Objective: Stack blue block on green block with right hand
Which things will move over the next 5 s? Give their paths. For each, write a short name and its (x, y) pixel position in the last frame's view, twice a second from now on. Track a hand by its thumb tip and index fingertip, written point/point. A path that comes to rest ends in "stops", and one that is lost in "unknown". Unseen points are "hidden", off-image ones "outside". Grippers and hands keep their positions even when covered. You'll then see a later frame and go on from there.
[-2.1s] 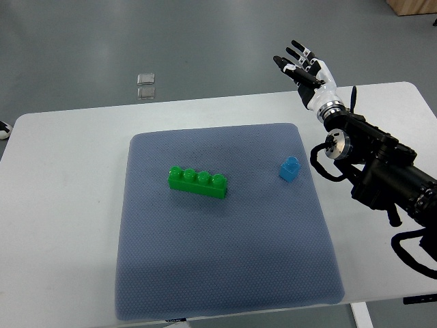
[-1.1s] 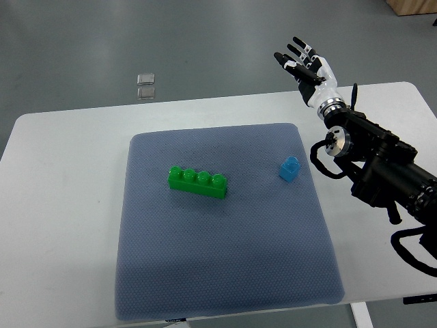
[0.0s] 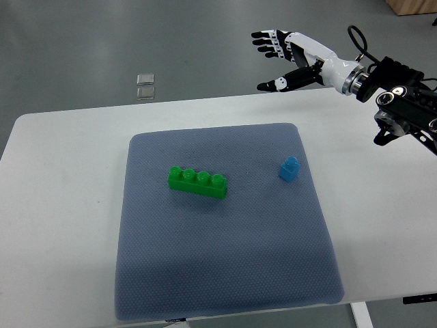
white and black robot hand: (258, 87)/(252, 35) (283, 140)/(249, 104) (297, 173)/(255, 146) (302, 175)/(261, 151) (305, 177)/(268, 155) (306, 176)/(273, 159) (304, 175)/(277, 162) (303, 174)/(280, 165) (301, 174)/(279, 166) (299, 173)/(280, 168) (293, 169)/(276, 166)

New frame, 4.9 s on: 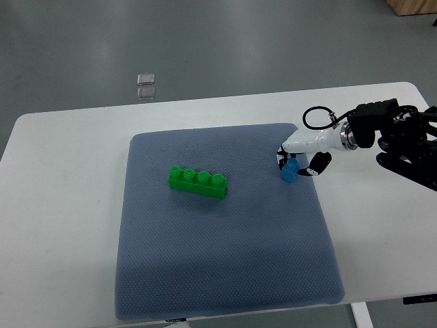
blue block: (290, 171) (262, 154) (236, 157) (210, 165) (203, 169) (203, 170) (203, 173) stops
white and black robot hand: (298, 172)/(281, 169) (270, 155)/(252, 152) (244, 157)/(226, 156) (219, 165)/(200, 164) (211, 168)/(192, 168) (212, 169)/(193, 169) (211, 172)/(192, 171) (211, 175)/(192, 173) (212, 176)/(187, 173) (219, 174)/(178, 161) (231, 141)/(195, 115)

